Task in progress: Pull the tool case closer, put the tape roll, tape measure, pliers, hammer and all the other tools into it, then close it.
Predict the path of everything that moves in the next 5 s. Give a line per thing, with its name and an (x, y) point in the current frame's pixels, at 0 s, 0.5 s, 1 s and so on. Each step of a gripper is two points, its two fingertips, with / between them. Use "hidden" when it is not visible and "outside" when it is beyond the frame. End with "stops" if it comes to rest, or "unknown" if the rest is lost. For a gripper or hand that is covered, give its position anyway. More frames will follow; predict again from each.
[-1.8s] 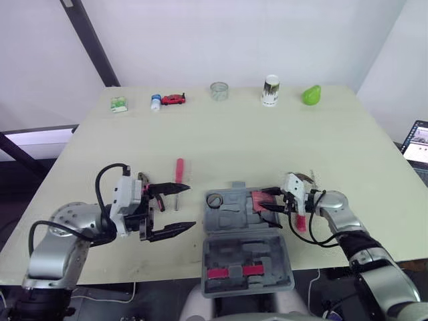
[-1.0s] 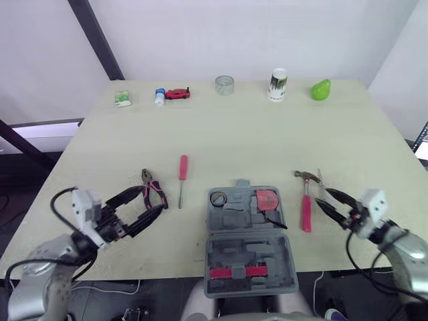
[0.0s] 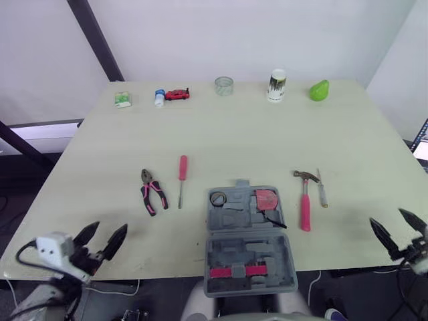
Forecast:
pink and black pliers: (152, 193) (152, 193) (154, 192) (156, 191) (157, 190) (174, 178) (192, 165) (225, 170) (252, 179) stops
left gripper: (100, 221)/(127, 224) (119, 187)/(146, 185) (129, 187)/(153, 186) (140, 187)/(160, 186) (150, 188)/(167, 187) (172, 175)/(185, 179) (194, 161)/(203, 172) (228, 163)/(232, 177) (256, 171)/(257, 186) (259, 171)/(260, 185) (258, 163)/(257, 186)
right gripper: (370, 218)/(399, 208) (316, 198)/(334, 171) (305, 200)/(319, 169) (293, 201)/(305, 167) (282, 203)/(290, 166) (274, 197)/(282, 162) (265, 191)/(275, 158) (264, 192)/(272, 161) (265, 193)/(269, 170) (264, 185)/(265, 176) (262, 184)/(263, 178)

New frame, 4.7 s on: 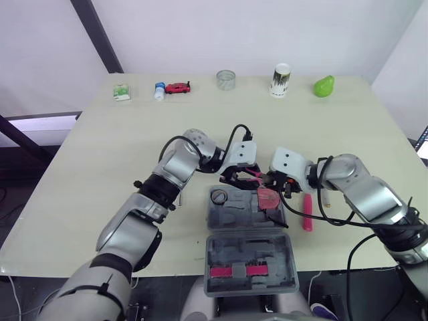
pink and black pliers: (252, 179) (251, 182) (249, 206) (245, 215) (236, 216) (232, 218) stops
left gripper: (259, 171)/(259, 185) (257, 157)/(255, 187) (207, 180)/(203, 214) (179, 191)/(173, 229) (174, 192)/(167, 232) (175, 192)/(167, 231) (176, 190)/(169, 229) (177, 187)/(170, 227) (178, 186)/(172, 226) (178, 189)/(174, 226) (174, 186)/(179, 219)
right gripper: (263, 182)/(263, 177) (261, 185)/(262, 179) (262, 208)/(262, 202) (257, 216)/(257, 211) (247, 218)/(247, 213) (240, 220)/(240, 213) (234, 209)/(234, 201) (229, 201)/(230, 196) (230, 208)/(230, 205) (232, 210)/(232, 208) (248, 198)/(248, 196)

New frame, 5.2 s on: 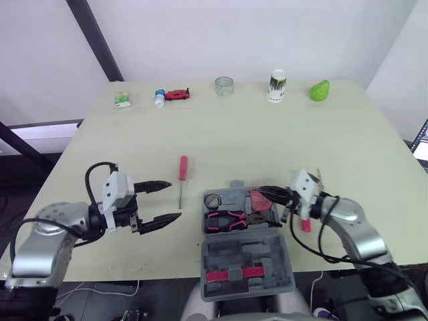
pink and black pliers: (233, 220) (233, 220) (233, 220) (233, 220) (233, 220) (233, 220) (233, 220) (234, 218) (237, 211) (240, 202) (241, 196)
grey tool case: (245, 241) (245, 241) (245, 241) (246, 241) (245, 241) (245, 241) (244, 240) (245, 239) (246, 231) (247, 221) (247, 214)
pink tape measure: (261, 199) (261, 199) (261, 199) (262, 199) (261, 199) (261, 199) (260, 199) (261, 198) (263, 193) (267, 186) (269, 181)
black tape roll: (213, 201) (213, 201) (213, 201) (215, 200) (213, 201) (213, 201) (212, 200) (213, 199) (217, 192) (221, 183) (223, 177)
pink bit holder: (235, 274) (235, 274) (235, 274) (235, 274) (235, 274) (235, 274) (234, 272) (235, 271) (236, 261) (236, 249) (236, 240)
left gripper: (172, 184)/(182, 213) (139, 207)/(154, 231) (106, 231)/(127, 248) (147, 233)/(153, 249) (180, 244)/(180, 246) (189, 241)/(189, 243) (196, 238)/(196, 240) (207, 235)/(207, 237) (211, 225)/(211, 227) (215, 214)/(214, 216) (217, 206)/(216, 207)
right gripper: (258, 190)/(259, 187) (314, 218)/(326, 210) (370, 246)/(394, 233) (315, 234)/(325, 213) (292, 230)/(292, 228) (280, 230)/(280, 228) (275, 230)/(275, 228) (275, 230)/(275, 227) (276, 223)/(276, 221) (277, 216)/(278, 214) (277, 210)/(278, 209)

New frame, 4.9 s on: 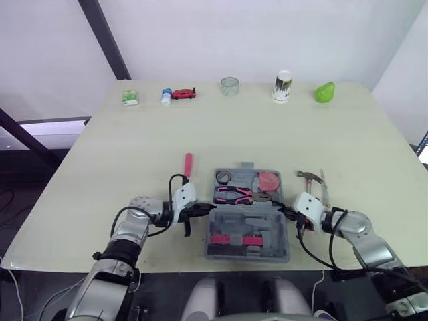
pink tape measure: (269, 181) (269, 181) (267, 179) (266, 178) (265, 177) stops
left gripper: (217, 206)/(216, 207) (217, 205)/(216, 207) (217, 205)/(216, 207) (217, 205)/(216, 207) (217, 205)/(216, 207) (217, 205)/(216, 207) (216, 205)/(216, 207) (215, 205)/(214, 207) (213, 205)/(212, 207) (193, 204)/(193, 206) (136, 210)/(146, 219)
right gripper: (278, 211)/(278, 209) (277, 209)/(278, 208) (277, 207)/(278, 205) (276, 205)/(277, 203) (276, 204)/(277, 202) (276, 204)/(277, 202) (276, 203)/(276, 201) (274, 203)/(275, 201) (276, 204)/(277, 202) (295, 197)/(296, 195) (354, 205)/(361, 201)

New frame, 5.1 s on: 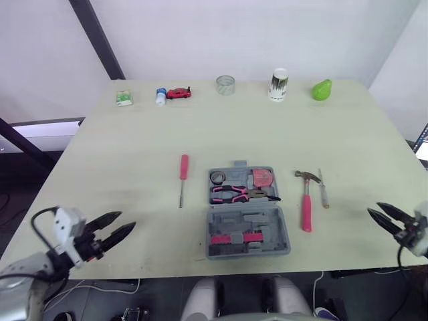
clear tester screwdriver: (324, 189) (324, 189) (324, 189) (325, 190) (326, 190) (326, 190) (324, 189) (321, 187) (322, 194) (325, 211) (322, 219)
left gripper: (122, 212)/(136, 222) (97, 228)/(120, 240) (108, 220)/(133, 231) (128, 207)/(154, 216) (148, 197)/(171, 210) (166, 192)/(181, 216) (181, 185)/(184, 219) (189, 179)/(187, 218) (192, 178)/(191, 218) (196, 177)/(194, 218) (199, 180)/(195, 224)
right gripper: (367, 208)/(377, 203) (395, 233)/(418, 224) (376, 230)/(398, 216) (345, 221)/(363, 200) (327, 214)/(343, 192) (324, 209)/(342, 192) (317, 195)/(335, 189) (313, 188)/(328, 185) (315, 193)/(326, 192) (322, 212)/(327, 211) (320, 221)/(325, 219)

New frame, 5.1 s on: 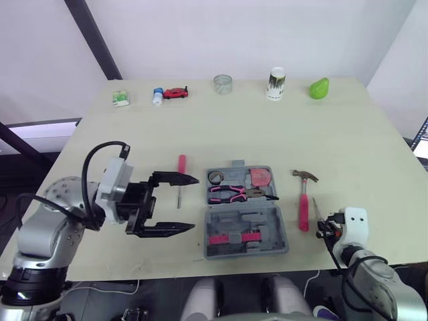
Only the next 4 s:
clear tester screwdriver: (322, 221) (325, 221) (330, 223) (331, 224) (330, 223) (333, 220) (337, 216) (338, 215) (332, 213)
left gripper: (199, 181)/(195, 225) (195, 192)/(187, 236) (195, 191)/(186, 235) (199, 187)/(191, 232) (205, 186)/(200, 233) (207, 186)/(202, 233) (208, 186)/(203, 233) (211, 184)/(205, 231) (213, 182)/(206, 228)
right gripper: (319, 223)/(324, 221) (323, 220)/(334, 218) (331, 223)/(345, 212) (331, 226)/(339, 210) (324, 221)/(338, 219) (327, 218)/(338, 218) (333, 216)/(337, 213) (335, 216)/(337, 212) (325, 213)/(330, 210)

